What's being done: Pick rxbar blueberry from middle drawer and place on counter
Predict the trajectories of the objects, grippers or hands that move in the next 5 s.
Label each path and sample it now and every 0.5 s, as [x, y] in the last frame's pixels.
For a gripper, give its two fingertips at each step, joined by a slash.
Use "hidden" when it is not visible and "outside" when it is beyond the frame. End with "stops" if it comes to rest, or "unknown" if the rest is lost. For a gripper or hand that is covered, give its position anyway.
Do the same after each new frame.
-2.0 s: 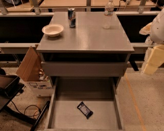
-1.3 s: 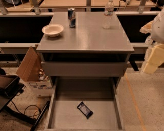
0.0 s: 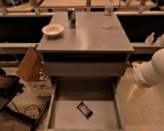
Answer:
white gripper with tan fingers: [130, 100]/[132, 64] [119, 106]/[122, 73] [108, 113]/[112, 82] [98, 119]/[103, 91] [90, 121]/[98, 96] [89, 121]/[97, 97] [87, 121]/[94, 98] [84, 120]/[93, 98] [81, 119]/[91, 98] [80, 120]/[90, 99] [79, 120]/[89, 99]

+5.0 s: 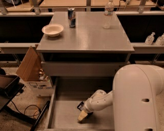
dark blue RXBAR snack bar: [85, 110] [85, 110] [85, 110] [85, 110] [86, 110] [87, 111] [88, 112] [89, 95] [91, 78] [100, 67] [106, 56]
white gripper with tan fingers: [79, 120]/[89, 99] [78, 120]/[88, 100] [78, 117]/[87, 103] [79, 115]/[86, 105] [81, 114]/[85, 106] [82, 113]/[85, 107] [82, 113]/[85, 109] [83, 96]/[87, 91] [85, 79]/[88, 72] [93, 68]/[96, 60] [99, 57]/[102, 48]

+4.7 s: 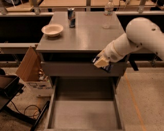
dark blue RXBAR snack bar: [102, 63] [107, 52] [108, 42] [105, 38] [101, 37] [99, 37] [98, 37] [95, 41] [93, 46] stops
white gripper with tan fingers: [96, 65]/[98, 56] [100, 53]/[103, 44] [101, 43]/[104, 34] [98, 39]/[101, 31] [95, 38]/[98, 30] [93, 38]/[96, 30] [92, 38]/[95, 30] [89, 42]/[95, 30] [87, 49]/[100, 24] [86, 48]/[99, 21] [89, 40]/[104, 13]

